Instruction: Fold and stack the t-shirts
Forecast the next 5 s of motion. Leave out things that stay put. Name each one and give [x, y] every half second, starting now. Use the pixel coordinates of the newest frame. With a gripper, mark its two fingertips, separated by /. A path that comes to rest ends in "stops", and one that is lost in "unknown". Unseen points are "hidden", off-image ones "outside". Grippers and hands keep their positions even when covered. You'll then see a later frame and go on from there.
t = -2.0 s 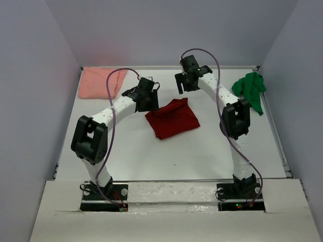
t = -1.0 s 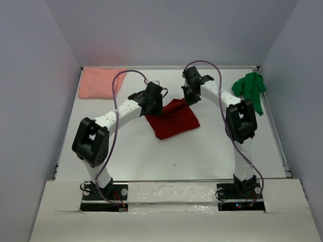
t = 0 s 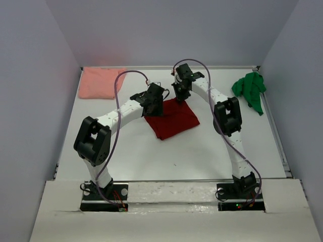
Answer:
dark red t-shirt: [172, 118] [172, 118] [172, 118] [172, 118] [172, 118] [171, 118] [168, 119] [167, 120] [164, 123] stops
robot's left gripper: [152, 114]/[160, 114] [145, 111]/[153, 111] [146, 109]/[154, 109] [148, 105]/[156, 105] [150, 109]/[157, 109] [151, 109]/[152, 109] [148, 115]/[148, 115] [151, 115]/[151, 115] [150, 121]/[150, 121] [159, 127]/[159, 127] [162, 129]/[162, 129]
robot's right gripper: [177, 102]/[177, 102] [186, 106]/[191, 105] [188, 116]/[192, 115] [192, 116]/[196, 115] [193, 114]/[198, 113] [195, 116]/[195, 116] [190, 125]/[190, 125] [190, 135]/[190, 135] [183, 127]/[183, 127] [180, 115]/[180, 115] [181, 105]/[181, 105]

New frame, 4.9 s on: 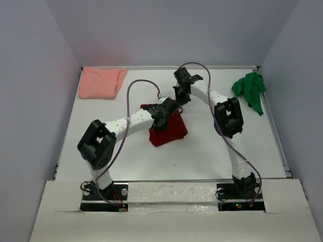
robot's left gripper: [160, 128]/[160, 128] [160, 128]/[165, 129] [160, 131]/[168, 131] [155, 121]/[163, 120] [155, 120]/[162, 119] [156, 124]/[162, 124] [161, 128]/[164, 128] [162, 128]/[165, 128] [164, 130]/[167, 130] [166, 131]/[169, 131] [166, 128]/[168, 128]
robot's right gripper: [179, 106]/[179, 106] [197, 107]/[197, 107] [199, 128]/[199, 128] [195, 138]/[195, 138] [190, 137]/[190, 137] [182, 115]/[182, 115] [176, 99]/[176, 99] [175, 104]/[175, 104] [175, 100]/[175, 100] [171, 102]/[171, 102] [174, 113]/[174, 113]

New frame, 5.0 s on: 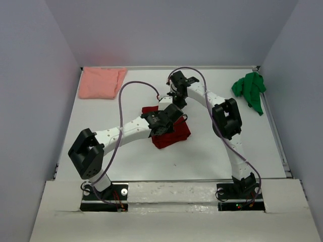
dark red t-shirt: [166, 125] [173, 124] [179, 135] [181, 140] [181, 141] [178, 138] [171, 132] [168, 128] stops
robot's left gripper: [166, 128]/[168, 128] [164, 127]/[167, 127] [163, 128]/[166, 128] [167, 140]/[167, 140] [169, 146]/[169, 146] [167, 139]/[167, 139] [158, 125]/[158, 125] [154, 123]/[154, 123] [147, 120]/[147, 120] [153, 115]/[156, 114] [150, 117]/[153, 116]
robot's right gripper: [174, 113]/[174, 113] [185, 115]/[185, 115] [198, 132]/[198, 132] [195, 137]/[195, 137] [194, 139]/[194, 139] [195, 143]/[195, 143] [191, 145]/[191, 145] [188, 141]/[188, 141] [190, 129]/[190, 129] [190, 114]/[199, 114] [188, 116]/[196, 115]

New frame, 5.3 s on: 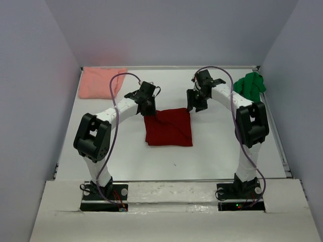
robot's left gripper: [151, 114]/[154, 114] [151, 112]/[154, 112] [153, 113]/[155, 113] [153, 113]/[155, 113] [153, 107]/[155, 107] [149, 115]/[160, 115] [150, 112]/[154, 112] [151, 112]/[154, 112] [153, 111]/[153, 111] [155, 113]/[155, 113] [151, 119]/[151, 119]
robot's right gripper: [188, 111]/[195, 111] [185, 106]/[189, 106] [185, 107]/[189, 107] [187, 108]/[187, 108] [187, 108]/[187, 108] [187, 108]/[187, 108] [187, 108]/[187, 108] [187, 108]/[187, 108] [187, 108]/[187, 108] [186, 109]/[186, 109] [185, 109]/[185, 109]

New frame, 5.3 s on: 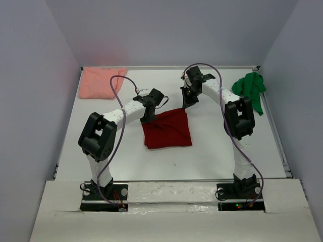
dark red t-shirt: [167, 130] [165, 128] [162, 126] [163, 124] stops
robot's left gripper: [146, 121]/[146, 121] [144, 111]/[144, 111] [141, 115]/[142, 115] [131, 110]/[145, 107] [130, 106]/[145, 103] [149, 108]/[153, 107] [163, 115]/[163, 115] [161, 119]/[161, 119] [155, 120]/[155, 120] [150, 125]/[150, 125] [139, 126]/[139, 126]
robot's right gripper: [183, 108]/[183, 108] [181, 102]/[181, 102] [178, 106]/[178, 106] [181, 105]/[181, 105] [186, 97]/[186, 97] [187, 115]/[187, 115] [185, 115]/[185, 115] [179, 110]/[179, 110] [180, 113]/[180, 113] [183, 117]/[183, 117] [184, 116]/[184, 116]

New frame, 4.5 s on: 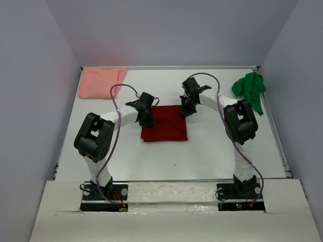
dark red t-shirt: [164, 124] [164, 123] [166, 122] [168, 122] [168, 122] [168, 122] [168, 122] [169, 122] [176, 123] [176, 122] [172, 118]
robot's left gripper: [150, 125]/[150, 125] [138, 126]/[138, 126] [130, 118]/[131, 118] [129, 119]/[139, 117] [134, 120]/[144, 117] [140, 126]/[149, 121] [141, 119]/[149, 114] [150, 120]/[157, 114] [160, 123]/[166, 120] [161, 122]/[161, 122] [154, 115]/[154, 115]
robot's right gripper: [183, 117]/[183, 117] [184, 116]/[184, 116] [190, 116]/[190, 116] [201, 108]/[201, 108] [206, 112]/[206, 112] [207, 108]/[207, 108] [206, 109]/[206, 109] [206, 109]/[206, 109] [205, 109]/[205, 109] [205, 111]/[205, 111] [205, 116]/[205, 116]

